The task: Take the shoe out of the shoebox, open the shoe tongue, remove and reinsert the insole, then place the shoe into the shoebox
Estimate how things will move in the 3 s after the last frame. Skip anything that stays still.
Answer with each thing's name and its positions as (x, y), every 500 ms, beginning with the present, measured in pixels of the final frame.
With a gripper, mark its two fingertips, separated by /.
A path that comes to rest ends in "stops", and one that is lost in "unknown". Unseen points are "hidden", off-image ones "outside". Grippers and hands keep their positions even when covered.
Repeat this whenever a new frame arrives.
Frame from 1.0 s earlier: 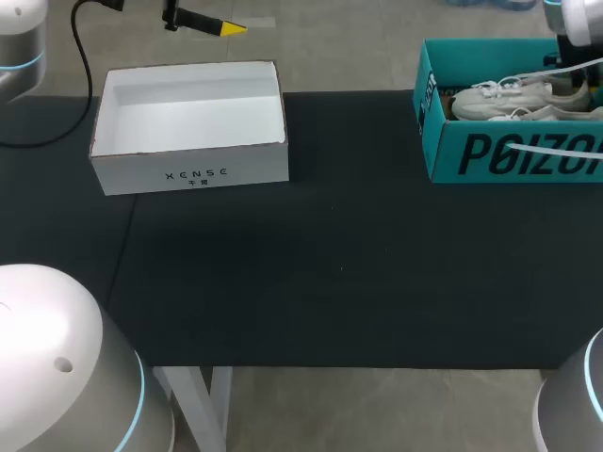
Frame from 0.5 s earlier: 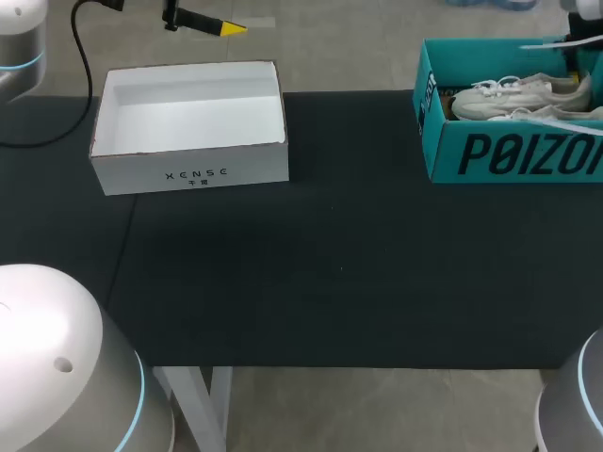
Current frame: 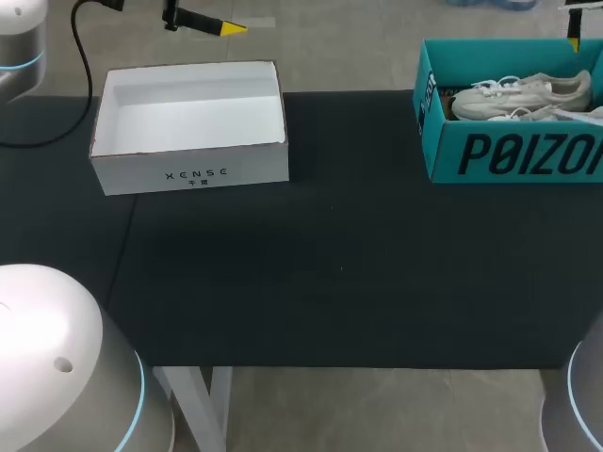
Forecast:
robot's left gripper: outside/(246, 29) outside/(246, 29) outside/(239, 16) (225, 7)/(236, 53) (223, 17)/(233, 57) (213, 17)/(226, 52) (189, 26)/(214, 51)
robot's right gripper: (579, 53)/outside (592, 30)/outside (592, 34)/outside (596, 39)/outside (601, 50)/outside (600, 55)/outside outside

